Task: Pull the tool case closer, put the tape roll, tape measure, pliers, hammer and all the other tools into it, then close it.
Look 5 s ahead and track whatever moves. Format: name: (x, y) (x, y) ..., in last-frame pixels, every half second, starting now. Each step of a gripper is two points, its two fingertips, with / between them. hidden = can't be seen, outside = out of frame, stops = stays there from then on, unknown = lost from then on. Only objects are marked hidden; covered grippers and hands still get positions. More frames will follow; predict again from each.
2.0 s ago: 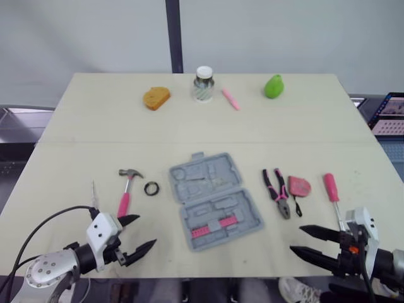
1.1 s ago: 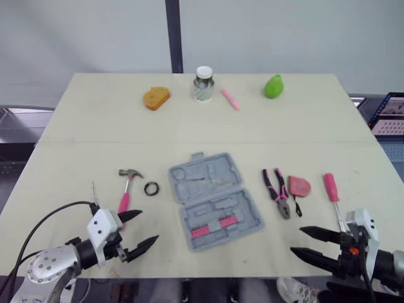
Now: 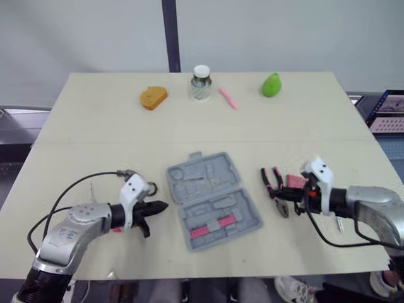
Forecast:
grey tool case: (215, 201) (215, 201) (215, 201) (215, 201) (217, 203) (218, 213) (219, 223) (220, 232) (220, 236) (221, 240) (222, 244)
left gripper: (168, 204)/(169, 206) (175, 209)/(175, 211) (180, 205)/(180, 207) (184, 202)/(184, 204) (186, 203)/(186, 205) (185, 210)/(185, 212) (185, 217)/(185, 219) (186, 224)/(186, 226) (185, 228)/(185, 230) (184, 232)/(184, 234) (183, 236)/(183, 238)
right gripper: (273, 191)/(273, 194) (256, 185)/(256, 187) (247, 182)/(247, 184) (239, 184)/(239, 186) (241, 189)/(241, 191) (244, 201)/(244, 203) (246, 212)/(246, 214) (249, 223)/(249, 225) (252, 226)/(252, 228) (255, 229)/(255, 231) (258, 232)/(258, 234)

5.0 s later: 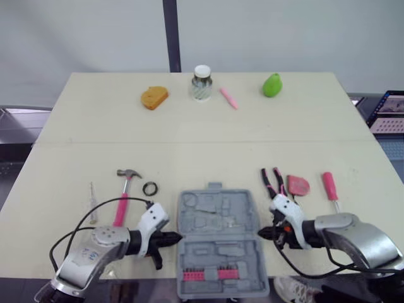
left gripper: (183, 236)/(183, 238) (162, 227)/(162, 229) (141, 216)/(142, 218) (136, 224)/(142, 235) (133, 218)/(146, 244) (133, 212)/(142, 239) (135, 203)/(138, 230) (144, 193)/(140, 216) (150, 188)/(145, 210) (152, 189)/(148, 207) (152, 190)/(150, 203)
right gripper: (258, 232)/(258, 234) (276, 228)/(276, 230) (290, 231)/(290, 233) (296, 242)/(291, 252) (298, 229)/(286, 254) (287, 214)/(277, 246) (279, 211)/(269, 246) (281, 210)/(274, 247) (283, 211)/(276, 248) stops

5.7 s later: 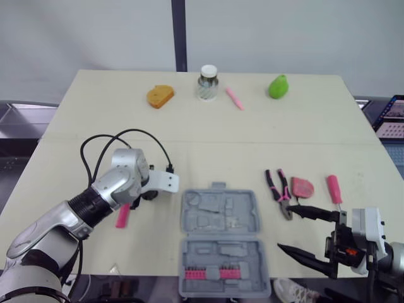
black tape roll: (152, 189) (152, 187) (169, 188) (184, 191) (189, 193) (191, 195) (192, 194) (193, 195) stops
left gripper: (152, 191)/(151, 196) (152, 190)/(151, 194) (168, 191)/(168, 195) (184, 194)/(183, 198) (190, 197)/(188, 201) (193, 198)/(191, 203) (193, 197)/(192, 202) (194, 198)/(193, 203) (195, 198)/(194, 202) (198, 195)/(197, 201) (200, 192)/(201, 200)
right gripper: (286, 208)/(277, 244) (290, 206)/(281, 242) (302, 204)/(292, 239) (305, 206)/(296, 241) (308, 214)/(296, 249) (310, 221)/(297, 257) (311, 221)/(297, 256) (312, 222)/(298, 256) (316, 220)/(300, 254) (315, 218)/(300, 252) (315, 217)/(300, 251)

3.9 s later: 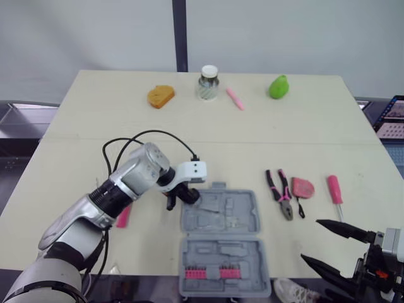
left gripper: (194, 199)/(193, 203) (197, 196)/(197, 201) (200, 193)/(200, 200) (203, 190)/(204, 199) (198, 195)/(199, 202) (196, 196)/(197, 203) (195, 189)/(197, 198) (183, 179)/(186, 188) (138, 226)/(141, 235) (130, 240)/(138, 254) (124, 241)/(138, 263)
right gripper: (316, 220)/(300, 254) (315, 219)/(300, 253) (315, 217)/(300, 251) (315, 215)/(299, 249) (315, 215)/(299, 249) (315, 215)/(299, 249) (315, 214)/(300, 248) (312, 214)/(297, 247) (297, 225)/(287, 255) (299, 233)/(289, 260) (302, 236)/(292, 263)

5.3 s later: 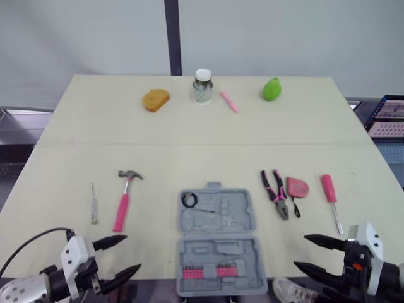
pink tape measure: (297, 189) (297, 189) (297, 189) (297, 189) (296, 188) (293, 187) (293, 190) (293, 196) (294, 211) (296, 221) (296, 225)
left gripper: (128, 236)/(141, 264) (164, 200)/(172, 234) (170, 198)/(177, 232) (167, 203)/(175, 235) (166, 206)/(175, 238) (165, 205)/(174, 238) (165, 206)/(174, 238) (166, 206)/(174, 239) (169, 210)/(175, 243) (172, 213)/(177, 247) (172, 214)/(176, 247)
right gripper: (303, 236)/(293, 262) (324, 214)/(301, 224) (309, 213)/(294, 210) (302, 204)/(291, 202) (296, 203)/(286, 200) (295, 200)/(290, 200) (295, 207)/(290, 211) (294, 216)/(290, 224) (293, 233)/(290, 242) (293, 245)/(291, 253) (295, 249)/(294, 258)

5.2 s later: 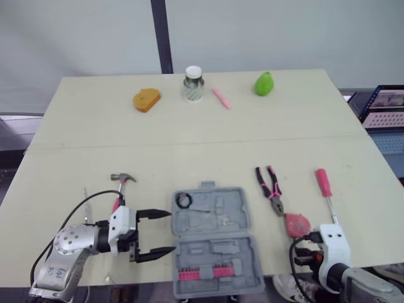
left gripper: (172, 214)/(176, 247) (172, 215)/(177, 248) (173, 215)/(177, 248) (173, 213)/(178, 247) (175, 212)/(179, 247) (180, 210)/(182, 249) (180, 205)/(184, 244) (175, 208)/(181, 247) (171, 210)/(178, 250) stops
right gripper: (296, 251)/(295, 259) (297, 252)/(295, 261) (297, 254)/(295, 263) (301, 253)/(290, 258) (313, 248)/(290, 251) (337, 227)/(320, 248) (325, 202)/(318, 232) (309, 209)/(309, 239) (297, 214)/(301, 245) (296, 216)/(299, 246) (297, 218)/(299, 243)

